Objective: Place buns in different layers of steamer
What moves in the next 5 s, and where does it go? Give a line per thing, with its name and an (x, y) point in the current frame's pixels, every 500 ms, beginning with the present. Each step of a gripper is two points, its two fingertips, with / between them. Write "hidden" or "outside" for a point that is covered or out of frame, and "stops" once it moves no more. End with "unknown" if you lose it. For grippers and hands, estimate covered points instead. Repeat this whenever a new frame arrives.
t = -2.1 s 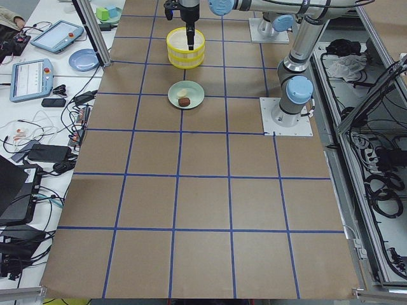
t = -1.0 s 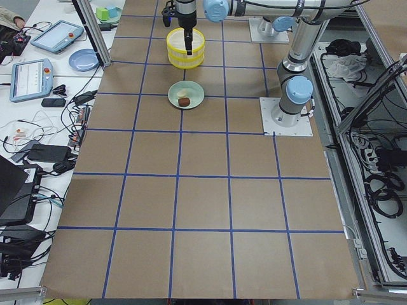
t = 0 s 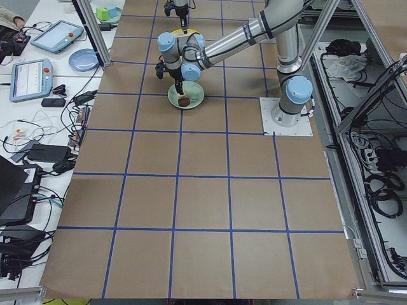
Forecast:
yellow steamer layer: (186, 44) (184, 32) (184, 23) (185, 16) (187, 10) (187, 8) (187, 10) (185, 19) (184, 28) (184, 36) (185, 42)
white bun: (182, 93) (182, 93) (182, 83) (182, 67) (182, 51) (184, 50) (185, 52) hidden hidden hidden hidden
left gripper: (181, 95)/(181, 90) (181, 95)/(181, 91) (182, 85)/(182, 82) (182, 69)/(182, 65) (182, 52)/(182, 49) (184, 50)/(184, 47) (185, 55)/(185, 51) (183, 73)/(182, 69) (181, 91)/(180, 87) (183, 102)/(181, 97) (184, 104)/(182, 99)
right gripper: (185, 34)/(185, 30) (184, 22)/(184, 19) outside outside outside outside outside outside (185, 21)/(185, 18) (185, 26)/(185, 23) (186, 31)/(186, 28)

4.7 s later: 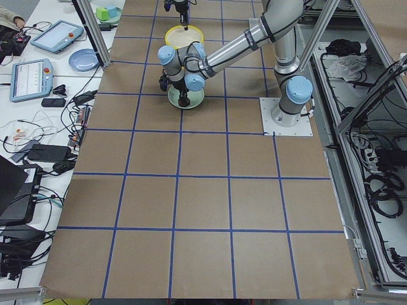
brown bun: (184, 102) (182, 100) (181, 97) (182, 73) (182, 50) (183, 41) (186, 45) stops
left gripper: (184, 105)/(183, 100) (184, 103)/(182, 98) (183, 100)/(181, 95) (184, 76)/(181, 71) (185, 51)/(181, 48) (187, 41)/(182, 39) (189, 44)/(184, 41) (184, 46)/(181, 43) (179, 48)/(178, 44) (179, 49)/(179, 45) (182, 49)/(182, 45)

